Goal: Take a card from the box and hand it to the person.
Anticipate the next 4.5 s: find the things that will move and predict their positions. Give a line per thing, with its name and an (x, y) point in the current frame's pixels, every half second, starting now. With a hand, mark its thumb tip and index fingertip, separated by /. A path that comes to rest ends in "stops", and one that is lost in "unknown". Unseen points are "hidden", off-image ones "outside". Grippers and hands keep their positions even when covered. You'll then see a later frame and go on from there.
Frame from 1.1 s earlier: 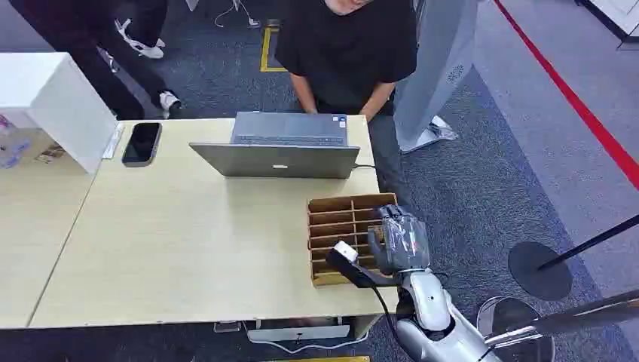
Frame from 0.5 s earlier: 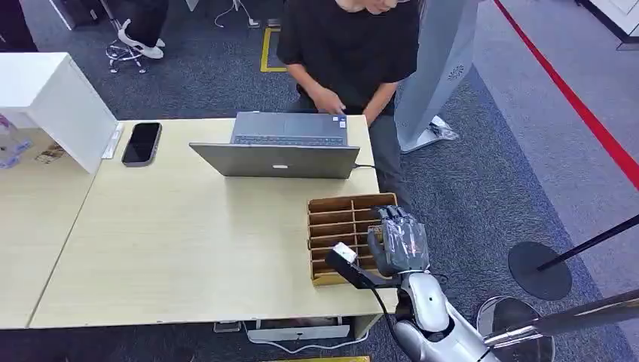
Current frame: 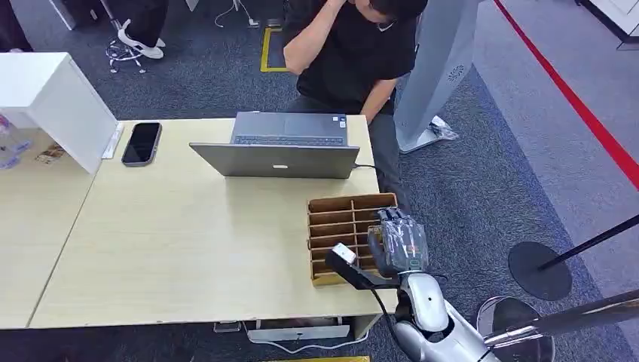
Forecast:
five-fingered robot hand: (370, 233)/(380, 211) (371, 231)/(377, 217) (372, 233)/(378, 215) (373, 234)/(376, 219) (374, 231)/(377, 220) (374, 230)/(377, 221) (373, 228)/(375, 219) (368, 216)/(371, 207) (368, 192)/(371, 183) (375, 155)/(380, 144)

